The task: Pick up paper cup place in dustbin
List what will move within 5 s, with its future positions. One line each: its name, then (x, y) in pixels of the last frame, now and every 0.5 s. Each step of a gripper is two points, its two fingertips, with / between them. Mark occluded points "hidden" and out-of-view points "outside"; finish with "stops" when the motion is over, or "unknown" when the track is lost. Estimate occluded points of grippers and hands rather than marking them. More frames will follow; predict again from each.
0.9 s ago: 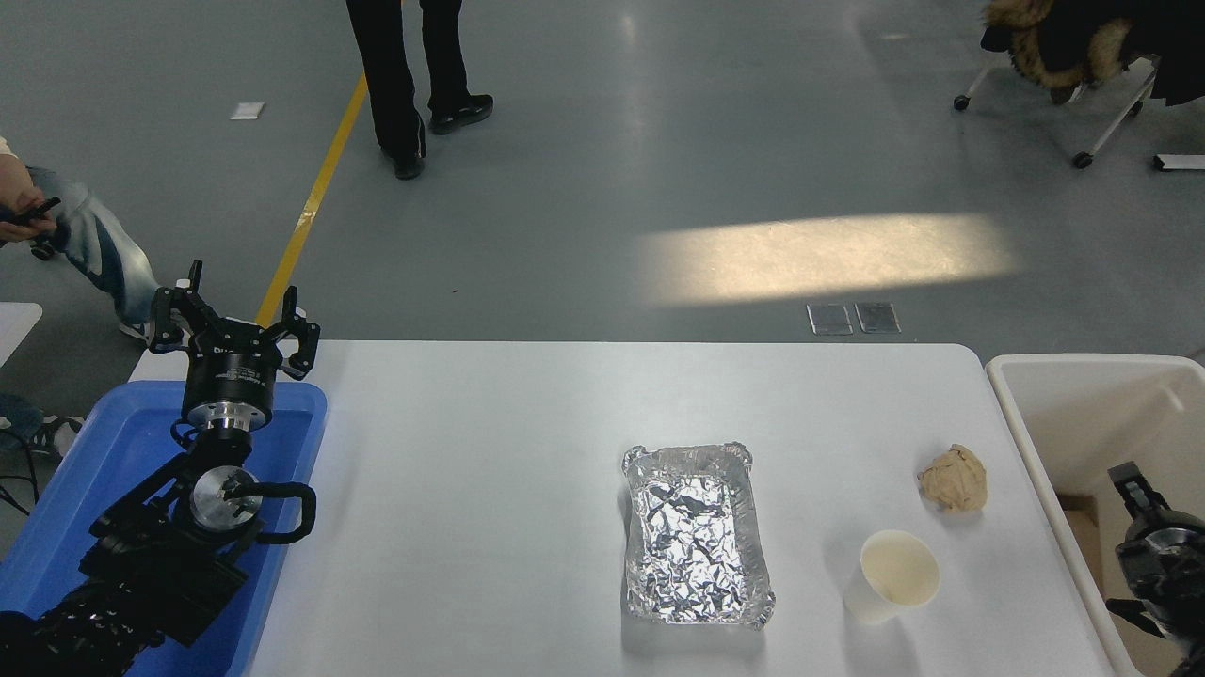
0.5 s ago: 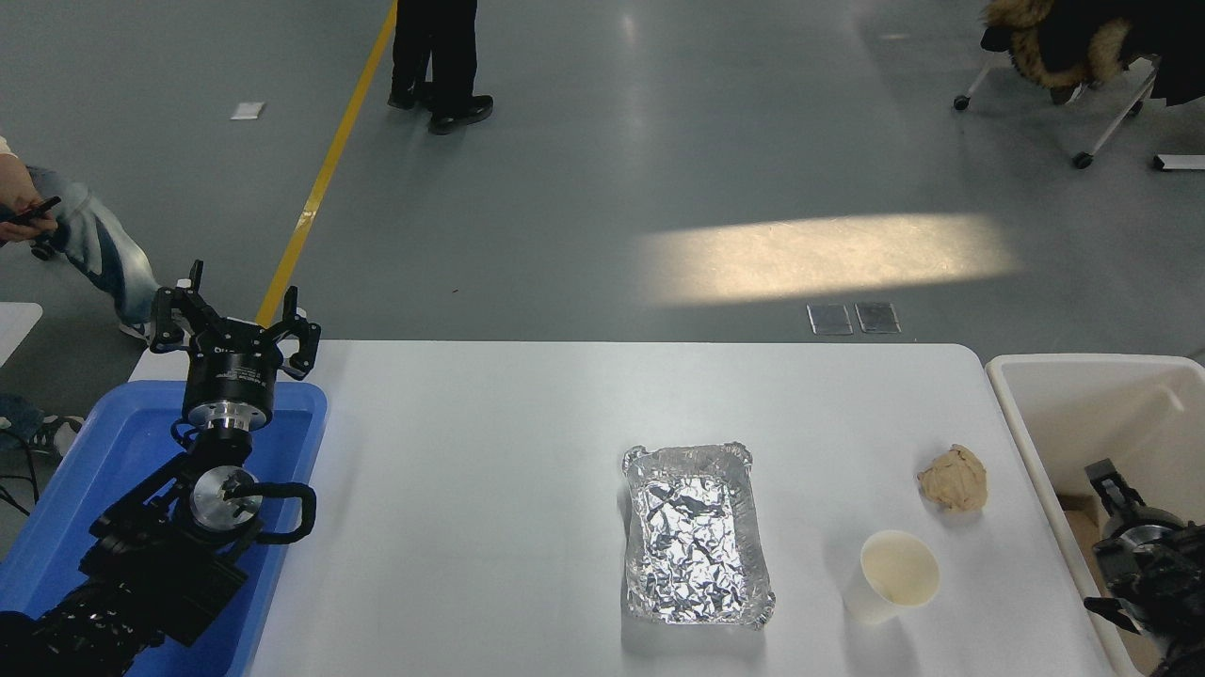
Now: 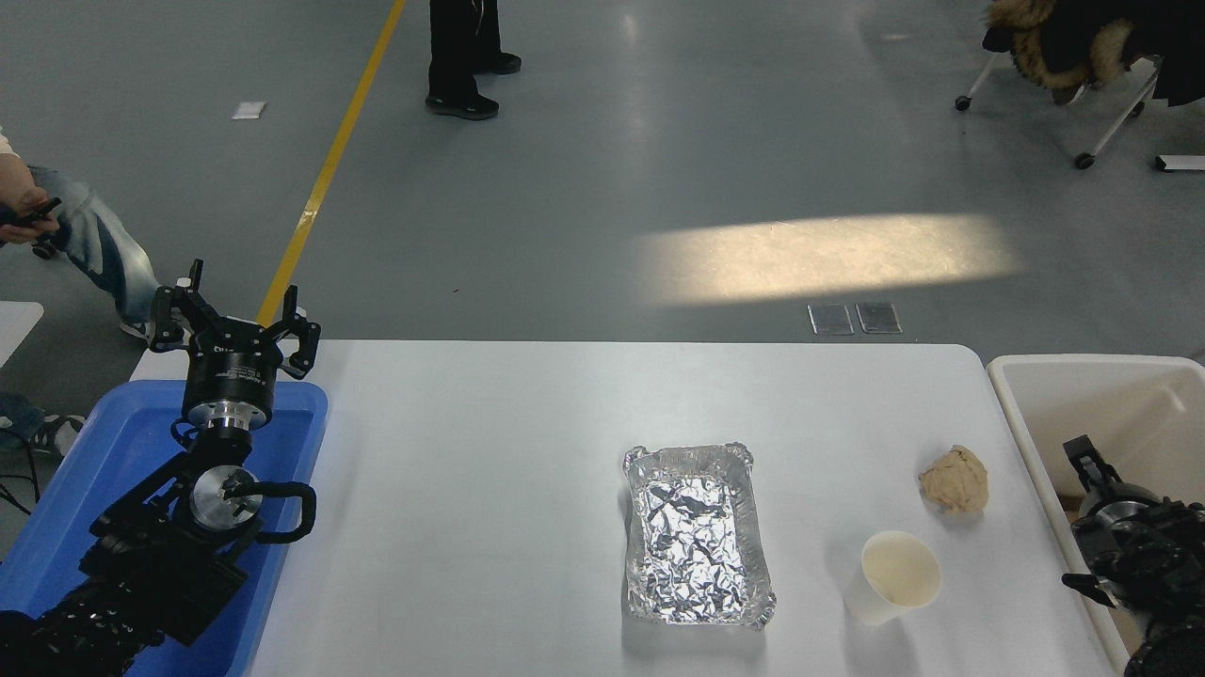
white paper cup: (892, 575) (892, 575) (892, 575) (892, 575) (892, 575) (892, 575) (892, 575) (892, 575) (902, 579) (916, 535) (920, 398)
robot's right gripper: (1086, 457)/(1128, 524) (1093, 385)/(1145, 446) (988, 318)/(1069, 356) (885, 297)/(987, 329) (844, 365)/(950, 393) (858, 497)/(950, 530) (867, 570)/(954, 600) (891, 578)/(970, 605) (932, 608)/(932, 608) (935, 560)/(935, 560) (945, 412)/(945, 412)

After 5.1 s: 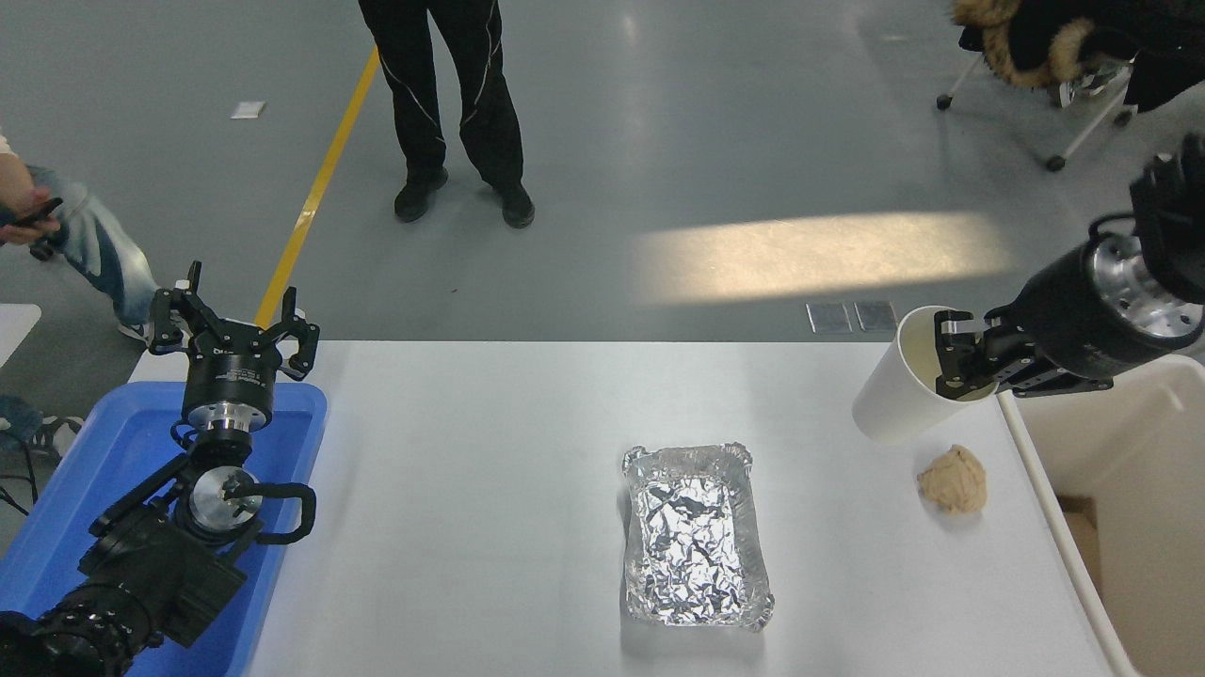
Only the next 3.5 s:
white paper cup: (921, 374) (943, 343) (1039, 359) (1161, 419) (1182, 508) hidden hidden hidden
robot's right gripper: (945, 391)/(945, 391) (963, 359)/(963, 359) (1076, 386)/(1076, 386) (1201, 458)/(1201, 458) (1183, 501)/outside (1173, 494)/outside (1123, 436)/(1197, 495) (960, 356)/(1049, 398)

